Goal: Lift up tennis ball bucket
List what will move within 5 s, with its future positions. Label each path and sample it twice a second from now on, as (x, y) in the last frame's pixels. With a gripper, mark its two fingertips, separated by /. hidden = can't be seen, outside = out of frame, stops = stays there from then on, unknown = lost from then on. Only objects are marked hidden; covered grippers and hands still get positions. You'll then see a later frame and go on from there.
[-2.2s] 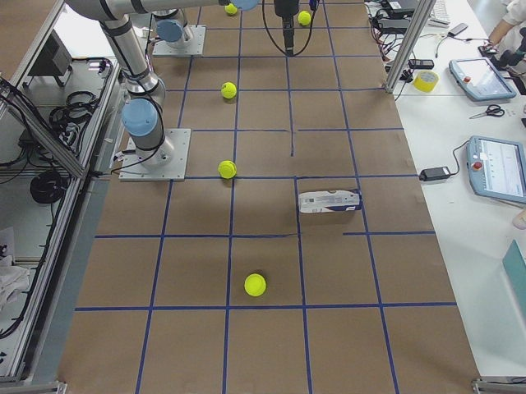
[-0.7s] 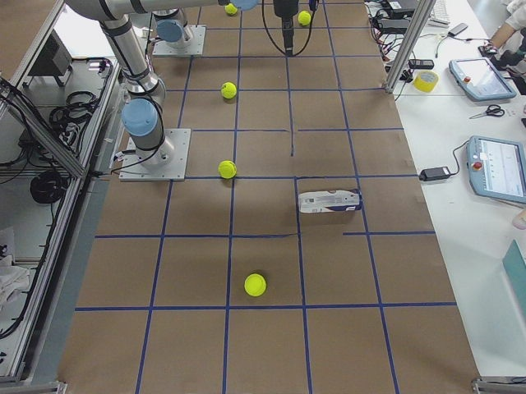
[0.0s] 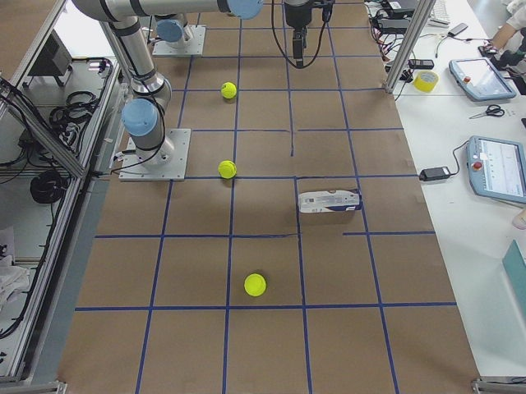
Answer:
white tennis ball can: (330, 201) (330, 201) (330, 201) (330, 201) (330, 201) (330, 201) (330, 201) (333, 188) (336, 174) (335, 149) (331, 120)
left gripper: (299, 67)/(298, 57) (313, 121)/(314, 110) (325, 167)/(326, 154) (335, 198)/(334, 183) (338, 210)/(336, 195) (337, 213)/(335, 198) (336, 213)/(335, 199) (340, 199)/(337, 185) (344, 184)/(340, 171) (339, 156)/(340, 146) (330, 122)/(338, 117)

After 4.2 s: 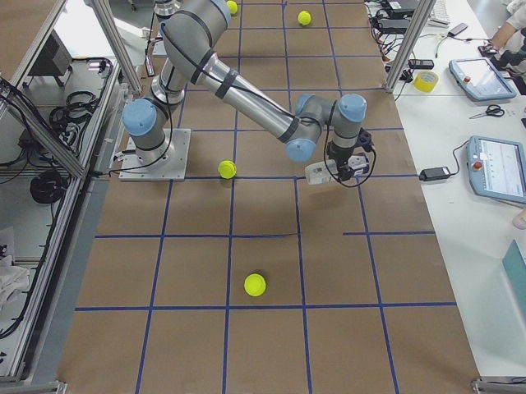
white tennis ball can: (337, 169) (334, 140) (330, 110) (327, 86) (322, 78) (317, 69) stops
left gripper: (345, 179)/(341, 166) (336, 145)/(339, 136) (327, 111)/(338, 107) (319, 83)/(335, 83) (314, 75)/(330, 74) (309, 67)/(326, 66) (307, 63)/(324, 62) (307, 63)/(326, 61) (308, 50)/(328, 48) (306, 48)/(318, 45) (303, 47)/(307, 41)

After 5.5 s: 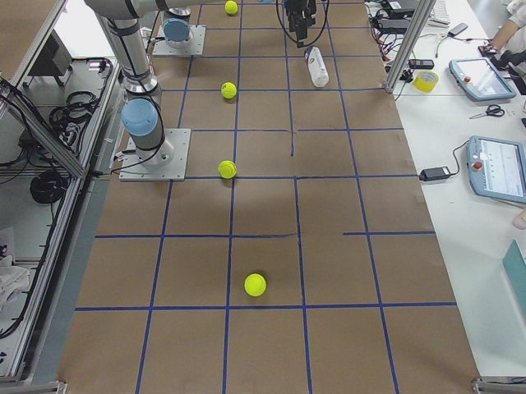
white tennis ball can: (316, 67) (316, 67) (316, 67) (320, 65) (328, 55) (333, 42) (324, 42) (317, 43) (316, 45) stops
left gripper: (301, 46)/(296, 38) (294, 45)/(291, 37) (286, 44)/(285, 36) (283, 45)/(283, 37) (283, 49)/(283, 40) stops
right gripper: (307, 25)/(314, 24) (308, 35)/(314, 34) (309, 45)/(315, 44) (313, 46)/(319, 45) (323, 34)/(327, 33) (331, 23)/(334, 20) (326, 26)/(327, 21) (317, 31)/(320, 23) (316, 34)/(319, 26) stops

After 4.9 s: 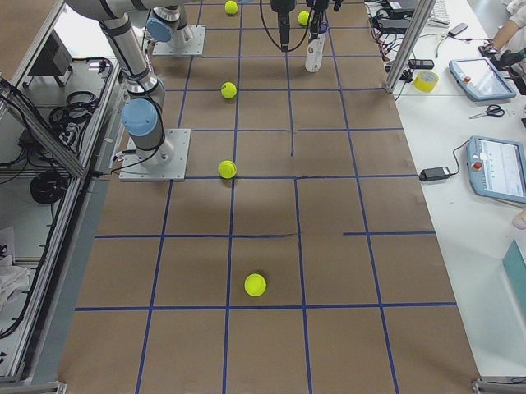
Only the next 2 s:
right gripper: (314, 39)/(317, 28) (313, 27)/(317, 17) outside outside outside

